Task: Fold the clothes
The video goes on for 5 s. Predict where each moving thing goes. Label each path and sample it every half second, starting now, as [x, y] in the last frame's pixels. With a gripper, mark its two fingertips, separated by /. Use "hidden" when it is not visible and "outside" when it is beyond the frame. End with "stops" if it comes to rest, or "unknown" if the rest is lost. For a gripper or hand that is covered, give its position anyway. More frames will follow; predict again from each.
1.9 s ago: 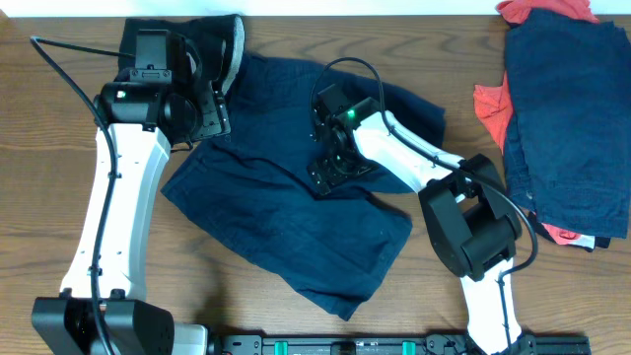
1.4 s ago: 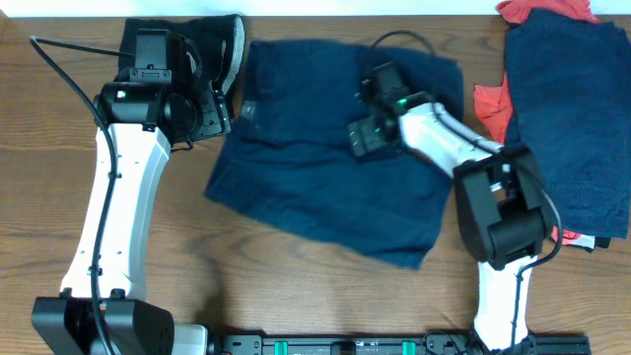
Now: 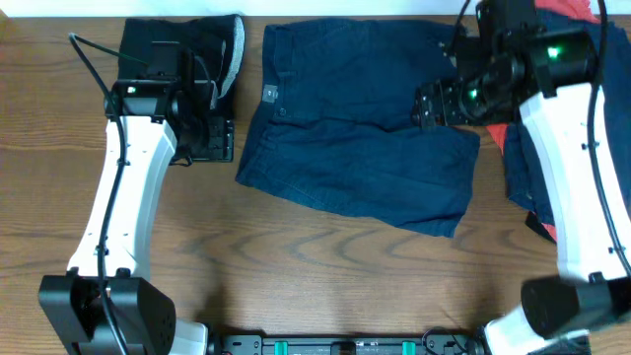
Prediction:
robot's left gripper: [191, 149]/[229, 150] [213, 145]/[254, 158] [233, 169]/[265, 180] [243, 175]/[260, 180] [253, 182]/[254, 182] [254, 178]/[255, 178] stops
robot's right gripper: [414, 117]/[466, 114] [405, 188]/[456, 189] [404, 198]/[452, 199] [404, 202]/[452, 204] [407, 206]/[454, 211] [418, 233]/[457, 241] [432, 238]/[451, 243] [445, 233]/[447, 234] [437, 218]/[460, 223] [432, 207]/[457, 211] [437, 220]/[461, 224]

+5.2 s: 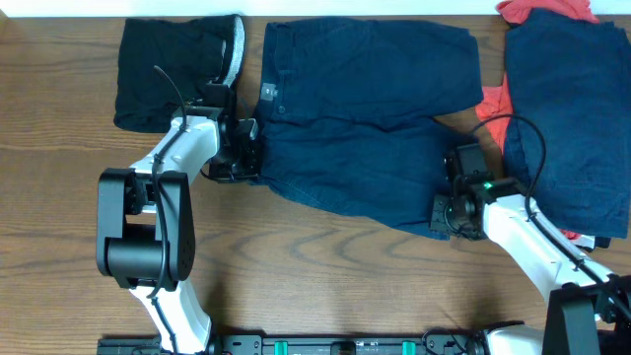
navy blue shorts: [366, 124] [366, 124] [358, 125] [348, 126] [356, 150] [361, 168] [354, 163] [347, 157] [341, 154] stops
robot's left gripper: [254, 177]/[255, 177] [254, 177]/[255, 177] [250, 187]/[251, 187] [237, 176]/[238, 176] [237, 195]/[238, 195] [235, 190]/[236, 190] [238, 153]/[239, 153] [241, 126]/[242, 126] [240, 121]/[241, 121] [215, 125]/[259, 121] [203, 123]/[251, 121]
robot's right gripper: [437, 221]/[459, 225] [441, 230]/[447, 231] [443, 240]/[443, 240] [477, 189]/[477, 189] [515, 190]/[515, 190] [521, 168]/[521, 168] [484, 119]/[484, 119] [460, 104]/[460, 104] [444, 112]/[445, 111] [426, 101]/[457, 98] [418, 104]/[449, 101]

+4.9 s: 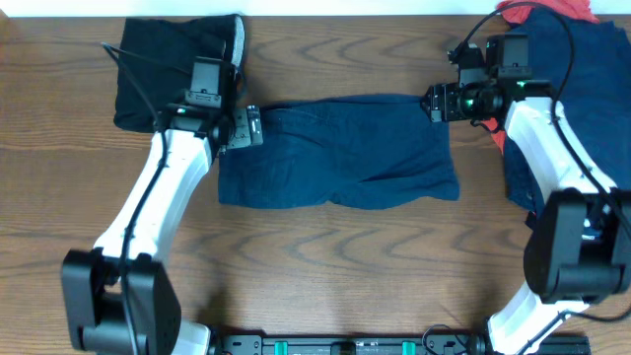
robot's left gripper: [203, 131]/[250, 127] [225, 139]/[270, 145] [232, 149]/[274, 156] [232, 149]/[275, 155] [231, 154]/[274, 160] [215, 159]/[260, 157] [200, 153]/[245, 150] [204, 163]/[245, 164] [216, 164]/[255, 164] [245, 162]/[247, 162] [233, 163]/[234, 163]
robot's right gripper: [423, 102]/[454, 99] [382, 143]/[399, 140] [396, 193]/[396, 193] [428, 190]/[428, 190] [434, 143]/[434, 143] [439, 128]/[439, 128] [426, 142]/[430, 142] [423, 143]/[431, 142] [423, 143]/[431, 142] [423, 143]/[432, 143] [424, 149]/[430, 149]

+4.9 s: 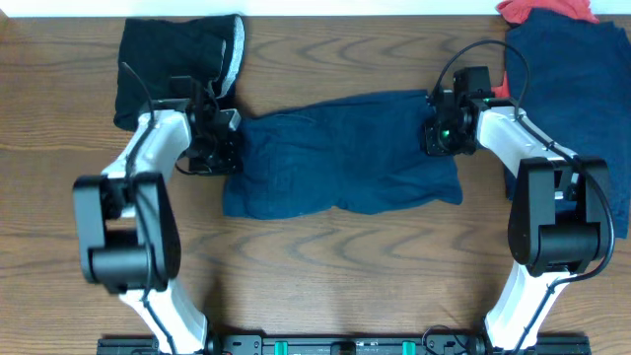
navy blue shorts: [343, 156] [316, 160] [304, 160] [311, 154] [335, 144] [343, 147] [351, 151] [346, 149] [341, 148] [321, 155] [317, 155]
robot's left gripper: [239, 168]/[240, 168] [211, 150]/[212, 150] [194, 151]/[195, 151] [245, 134]/[247, 134] [299, 112]/[300, 112] [348, 122]/[349, 122] [354, 129]/[355, 129] [361, 127]/[362, 127] [275, 122]/[276, 122] [245, 132]/[246, 132] [229, 139]/[230, 139]
robot's right gripper: [424, 146]/[431, 146] [415, 158]/[416, 158] [397, 162]/[397, 162] [389, 157]/[389, 157] [388, 157]/[388, 157] [388, 157]/[388, 157] [412, 140]/[412, 140] [423, 161]/[424, 161] [417, 164]/[417, 164] [405, 146]/[405, 146] [385, 151]/[385, 151]

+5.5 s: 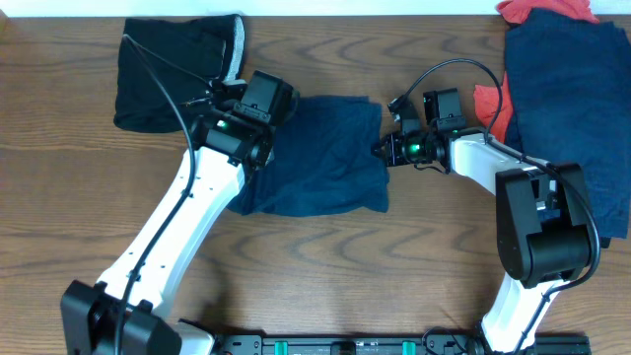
navy blue shorts: [312, 156] [311, 156] [320, 143] [324, 140] stops
robot's left gripper: [231, 141]/[232, 141] [235, 137]/[236, 137] [283, 112]/[284, 112] [357, 134]/[358, 135] [362, 137]/[385, 141] [360, 135]/[391, 141] [266, 83]/[316, 83] [223, 92]/[274, 87] [226, 97]/[276, 93] [226, 99]/[276, 95] [296, 124]/[338, 139]
robot's right gripper: [374, 150]/[374, 150] [368, 158]/[368, 158] [367, 159]/[367, 159] [367, 159]/[367, 159] [368, 159]/[368, 159] [422, 128]/[425, 129] [393, 140]/[422, 144] [369, 155]/[384, 153] [375, 158]/[375, 158] [373, 144]/[403, 145] [433, 112]/[468, 120]

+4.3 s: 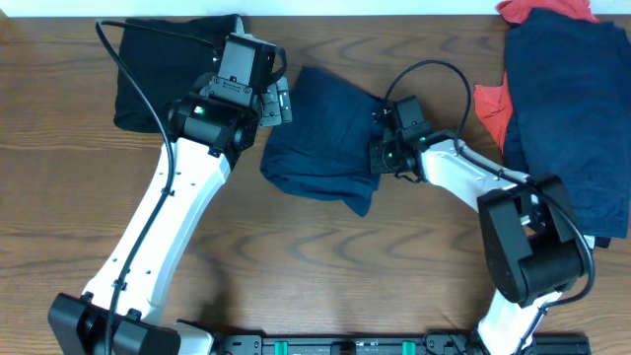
navy blue shorts: [327, 139] [327, 139] [327, 139] [327, 139] [327, 139] [327, 139] [328, 137] [312, 129] [299, 106] [277, 61] [214, 32]
robot's left gripper: [226, 97]/[276, 93] [256, 110]/[303, 115] [346, 141]/[383, 165] [356, 150]/[387, 175] [355, 146]/[385, 172] [357, 149]/[381, 174] [367, 161]/[368, 162] [349, 146]/[349, 147] [290, 78]/[291, 79] [259, 35]/[260, 36] outside
robot's right gripper: [373, 158]/[378, 158] [412, 110]/[446, 114] [453, 114]/[489, 126] stops

